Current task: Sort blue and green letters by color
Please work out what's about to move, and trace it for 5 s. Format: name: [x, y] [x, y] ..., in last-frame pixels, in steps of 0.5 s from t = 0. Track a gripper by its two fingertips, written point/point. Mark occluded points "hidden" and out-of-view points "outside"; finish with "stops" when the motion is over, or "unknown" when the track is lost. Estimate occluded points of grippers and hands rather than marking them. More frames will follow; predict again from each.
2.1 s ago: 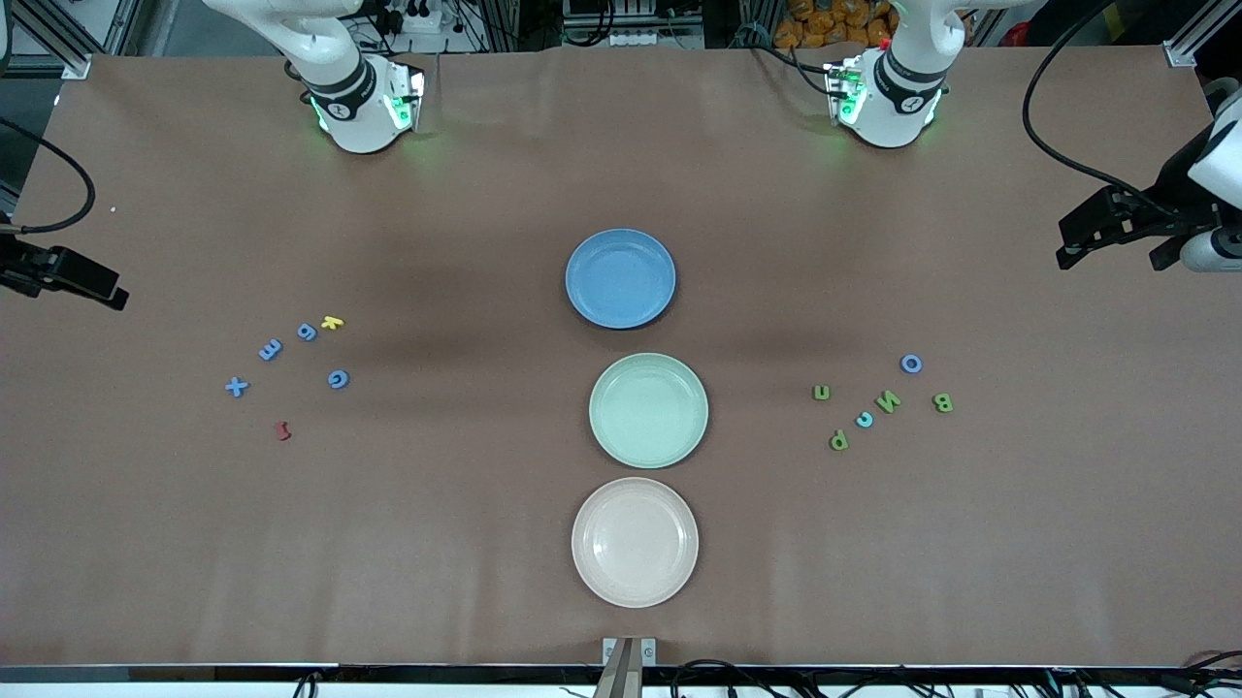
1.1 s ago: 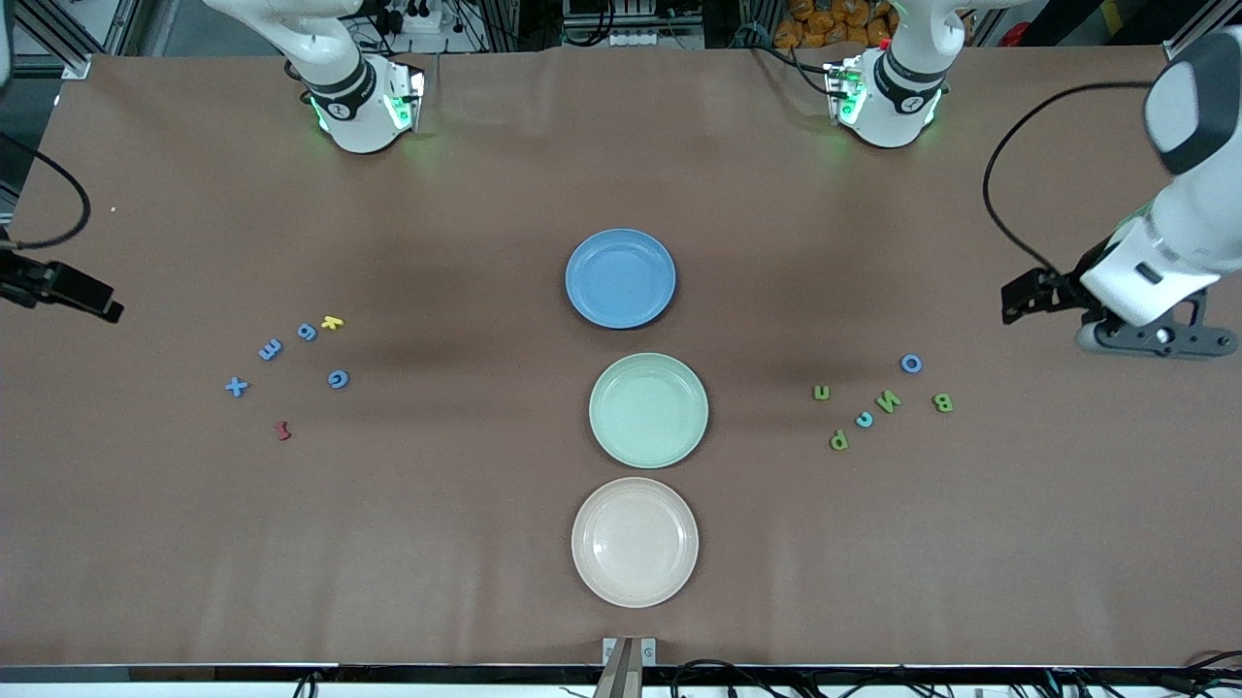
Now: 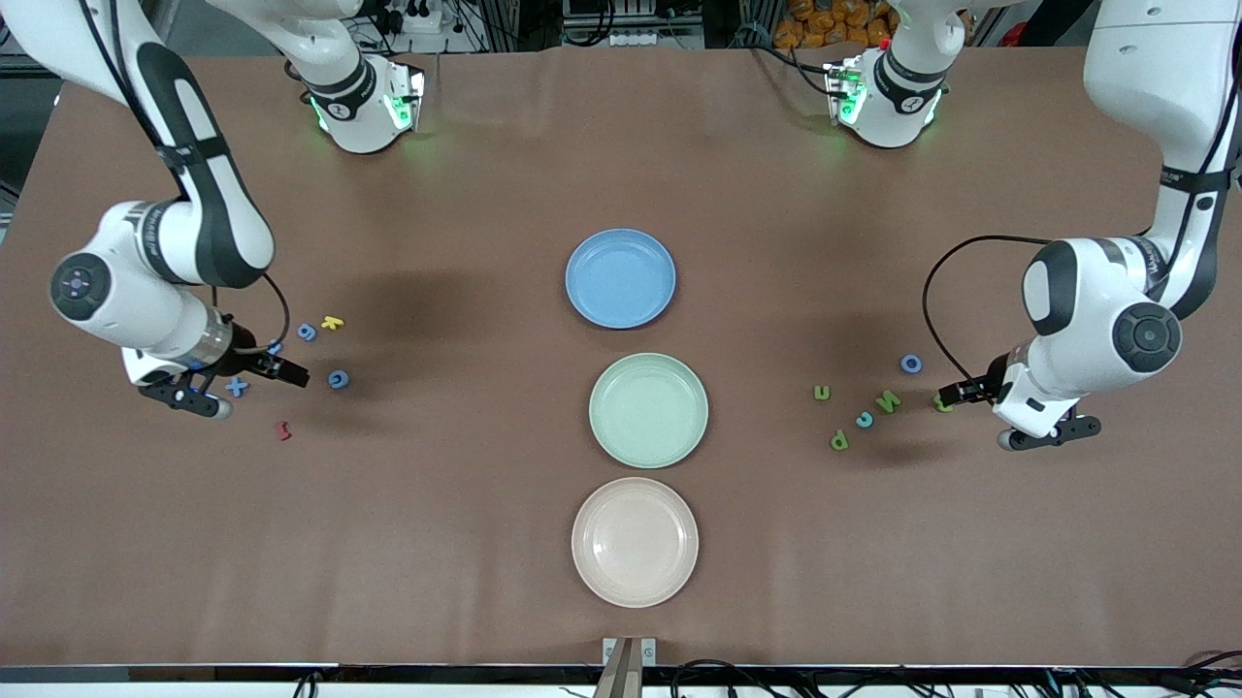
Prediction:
blue letter G: [338, 380] [338, 380] [338, 380] [338, 380] [338, 380] hidden hidden hidden hidden hidden [607, 281]
green letter B: [943, 403] [943, 403] [943, 403] [943, 403] [943, 403] hidden hidden hidden hidden hidden [664, 407]
robot's left gripper: [947, 400]/[992, 391] [930, 404]/[966, 396] [925, 405]/[957, 397] [927, 404]/[952, 398] [932, 403]/[946, 400] [931, 404]/[946, 401] [841, 394]/[858, 391] [730, 384]/[747, 382] [665, 401]/[680, 399] [648, 411]/[689, 405] [719, 419]/[773, 411]
robot's right gripper: [255, 365]/[301, 380] [287, 375]/[330, 390] [313, 371]/[355, 387] [317, 368]/[358, 384] [330, 375]/[355, 384] [335, 377]/[350, 383] [335, 369]/[351, 375] [443, 342]/[461, 345] [537, 287]/[556, 288] [594, 265]/[617, 267] [557, 266]/[607, 273]

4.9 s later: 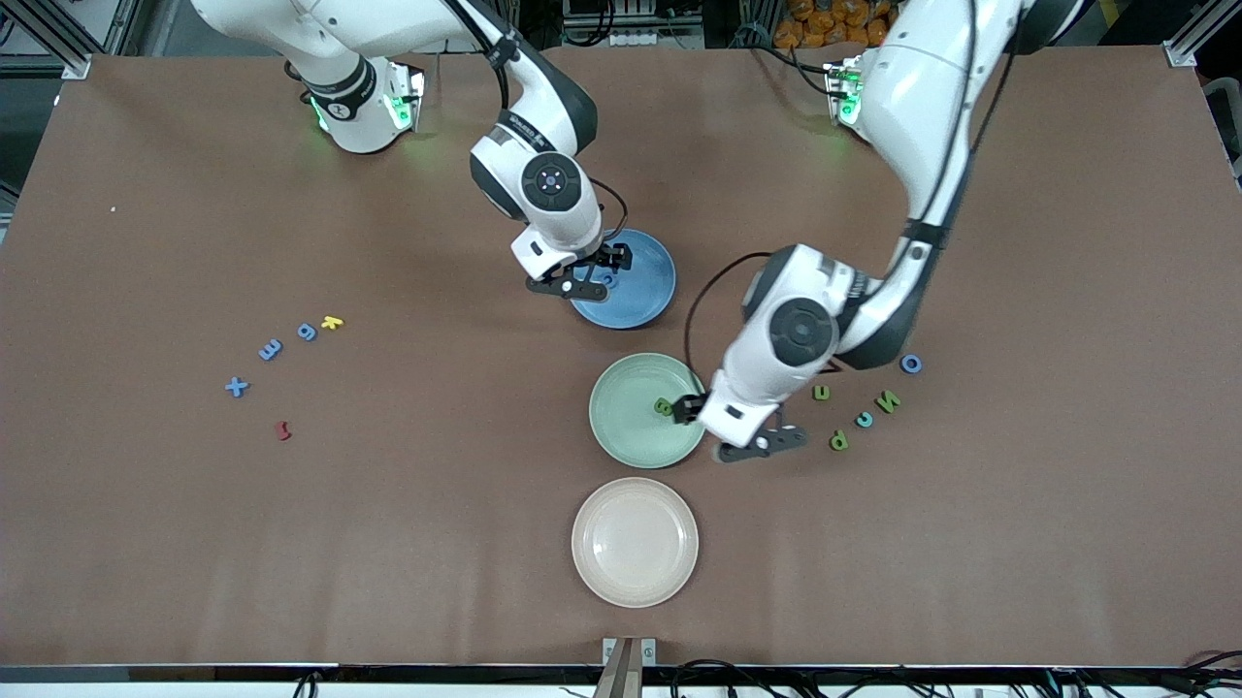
robot's left gripper: [684, 419]/[736, 408] [792, 419]/[846, 418] [800, 400]/[842, 401] [801, 384]/[839, 386] [804, 385]/[840, 387] [809, 389]/[838, 391] [817, 393]/[831, 394] [796, 396]/[810, 398] [720, 397]/[735, 398] [658, 390]/[679, 391] [673, 421]/[725, 419]
robot's right gripper: [566, 261]/[613, 267] [504, 291]/[555, 307] [365, 353]/[410, 379] [267, 359]/[300, 397] [239, 348]/[267, 386] [238, 336]/[265, 369] [249, 338]/[275, 369] [264, 346]/[279, 362] [267, 348]/[277, 358] [260, 356]/[269, 363] [267, 364]/[276, 371]

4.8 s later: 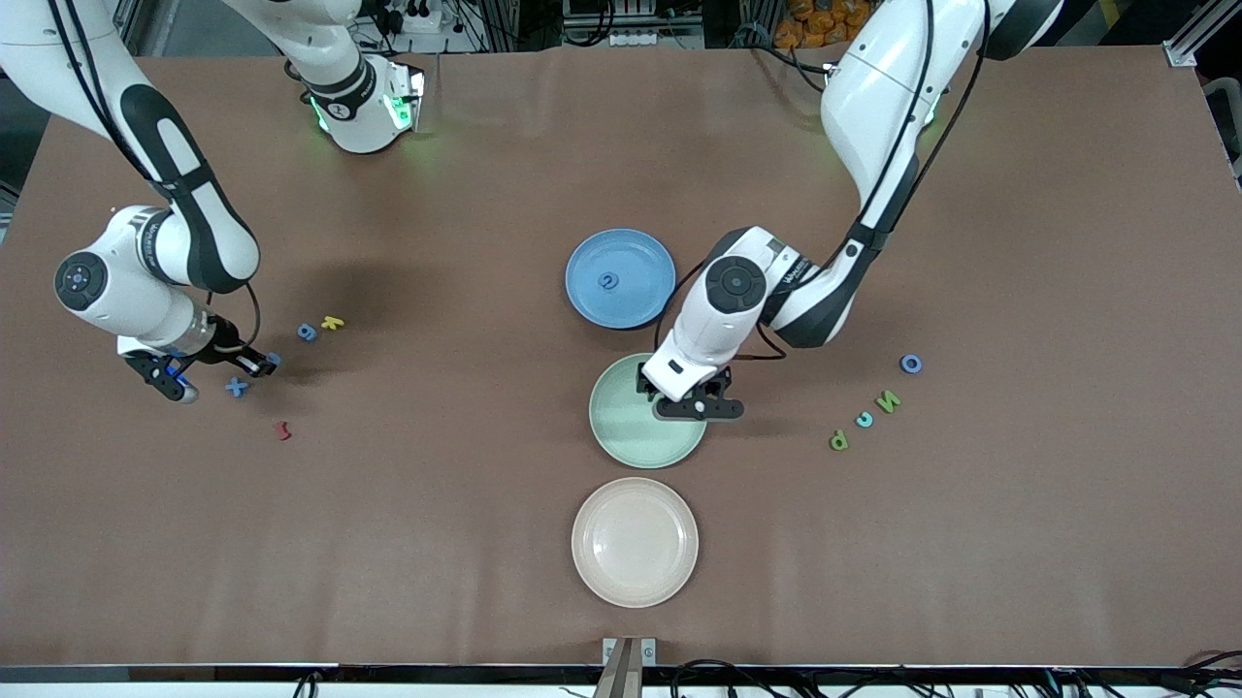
blue letter E: [270, 361] [287, 366] hidden hidden hidden hidden [627, 285] stops
robot's left gripper: [650, 397]/[691, 398] [732, 443]/[786, 445] [821, 447]/[870, 452] [830, 439]/[859, 436] [821, 436]/[849, 434] [825, 443]/[848, 441] [827, 446]/[842, 445] [775, 439]/[790, 440] [683, 409]/[699, 408] [646, 383]/[663, 382] [629, 375]/[657, 372]
robot's right gripper: [262, 361]/[270, 368] [283, 370]/[293, 376] [371, 371]/[383, 375] [494, 332]/[508, 333] [593, 283]/[606, 283] [595, 273]/[639, 275] [515, 315]/[567, 325] [381, 373]/[432, 385] [258, 382]/[304, 405] [184, 370]/[222, 402] [196, 370]/[227, 401]

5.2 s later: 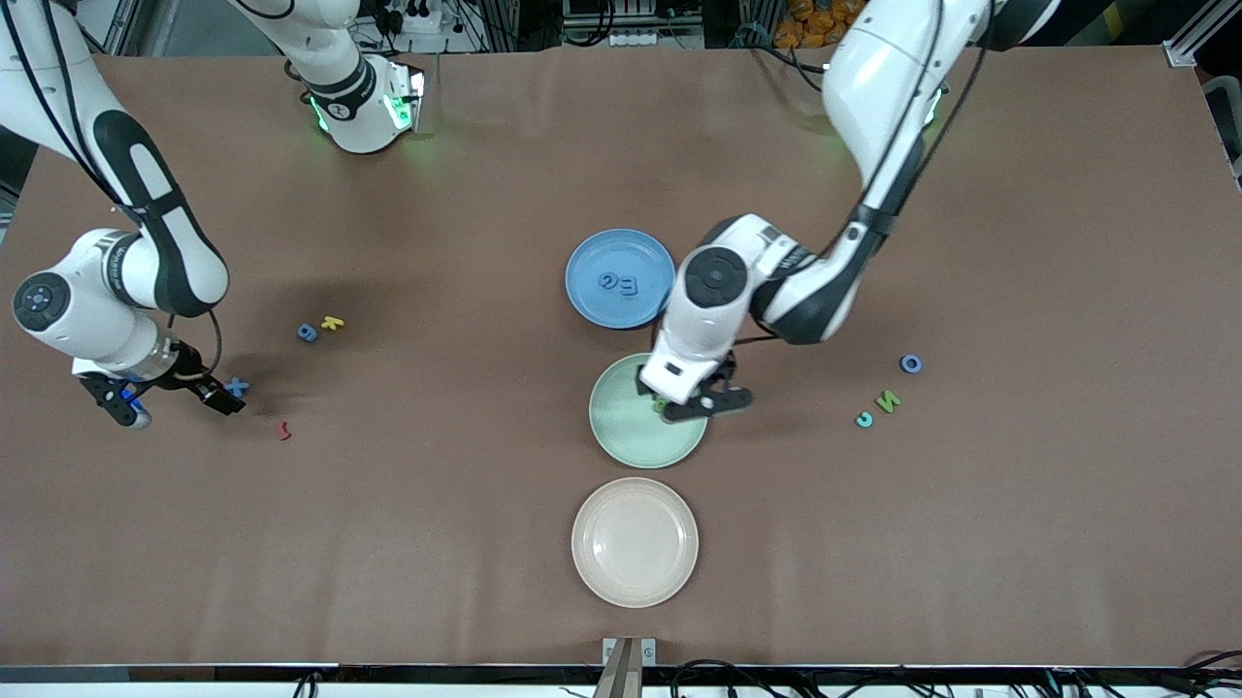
robot's left gripper: [653, 394]/[699, 385] [781, 427]/[837, 419] [841, 415]/[895, 409] [867, 397]/[916, 399] [886, 386]/[931, 406] [885, 391]/[916, 414] [883, 390]/[912, 412] [881, 394]/[902, 410] [885, 401]/[901, 412] [851, 396]/[870, 405] [737, 374]/[756, 379]
robot's right gripper: [207, 375]/[237, 406] [221, 375]/[251, 403] [230, 381]/[246, 396] [232, 383]/[245, 395] [232, 384]/[245, 395] [231, 388]/[243, 399] [237, 399]/[251, 409] [316, 403]/[332, 411] [443, 370]/[460, 378] [535, 321]/[553, 324] [605, 275]/[624, 276]

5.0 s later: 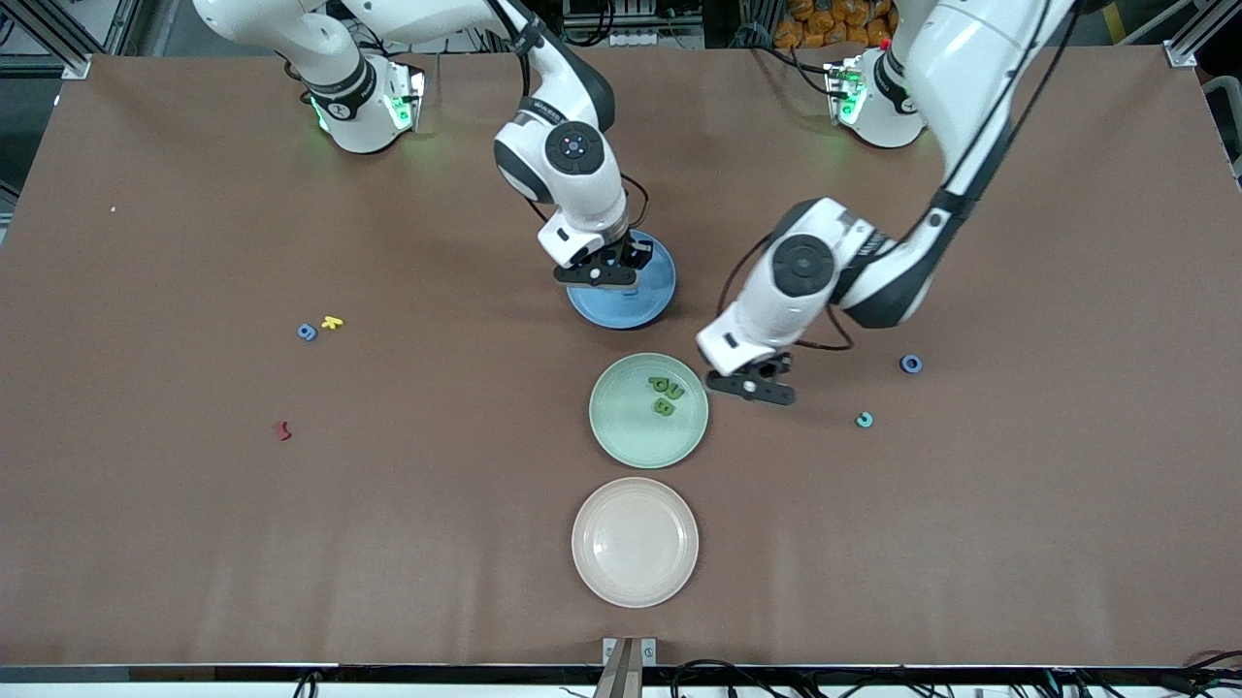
robot's left gripper: [725, 372]/[745, 376] [664, 377]/[683, 379] [646, 378]/[667, 379] [691, 422]/[750, 417] [847, 435]/[916, 430] [955, 385]/[1031, 374] [1019, 328]/[1100, 326] [1036, 290]/[1121, 289] [1037, 268]/[1121, 268] [1030, 270]/[1113, 270] [1026, 280]/[1108, 280]
robot's right gripper: [608, 273]/[627, 273] [597, 270]/[640, 273] [543, 303]/[594, 310] [415, 347]/[468, 360] [287, 374]/[332, 400] [224, 359]/[256, 393] [254, 340]/[284, 372] [276, 317]/[305, 348] [285, 313]/[313, 345] [296, 317]/[319, 342] [303, 324]/[316, 339]

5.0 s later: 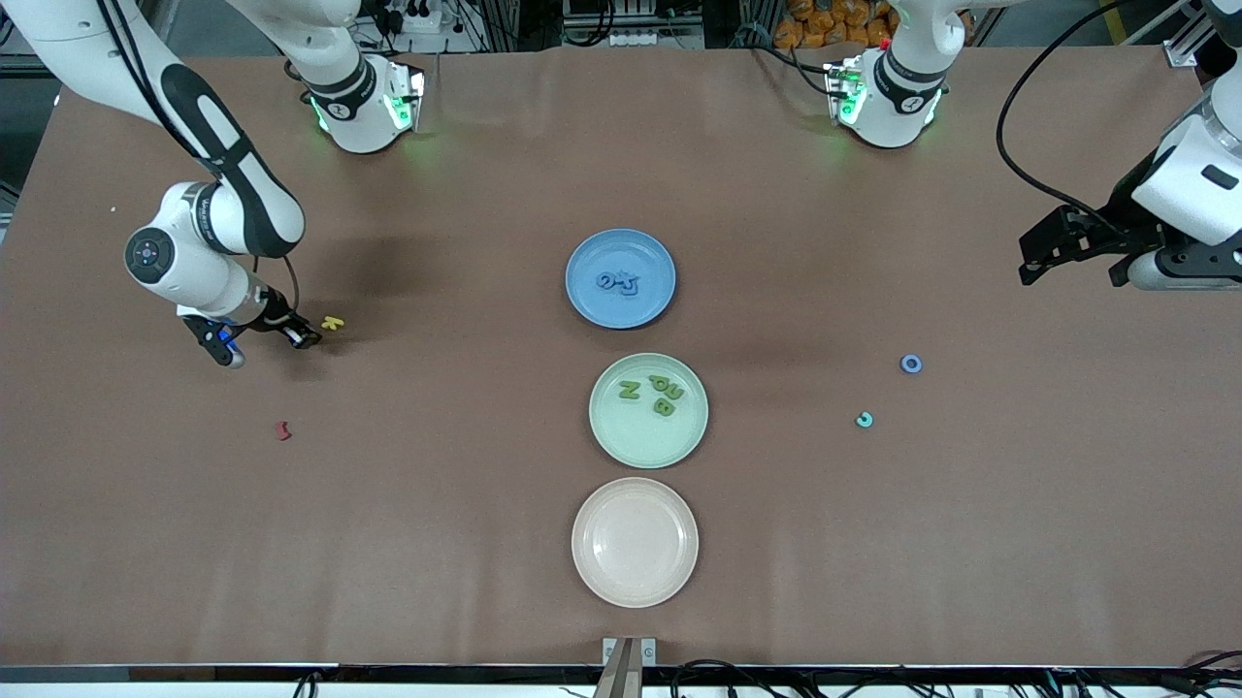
small blue letter g: [307, 332] hidden hidden hidden hidden hidden hidden [603, 299] stops
robot's left gripper: [1025, 280]/[1107, 280] [1025, 280]/[1107, 281] [1025, 280]/[1107, 280] [1024, 280]/[1106, 281] [1026, 282]/[1108, 282] [1024, 284]/[1106, 284] [1024, 285]/[1105, 285] [1023, 288]/[1104, 288] [1025, 288]/[1106, 288] [1030, 287]/[1110, 286] [1048, 271]/[1131, 269]
robot's right gripper: [303, 325]/[315, 338] [294, 335]/[305, 347] [294, 351]/[309, 362] [403, 342]/[421, 348] [511, 312]/[532, 312] [590, 291]/[609, 287] [579, 294]/[621, 285] [491, 339]/[544, 334] [341, 390]/[395, 397] [233, 401]/[291, 414] [84, 317]/[159, 338]

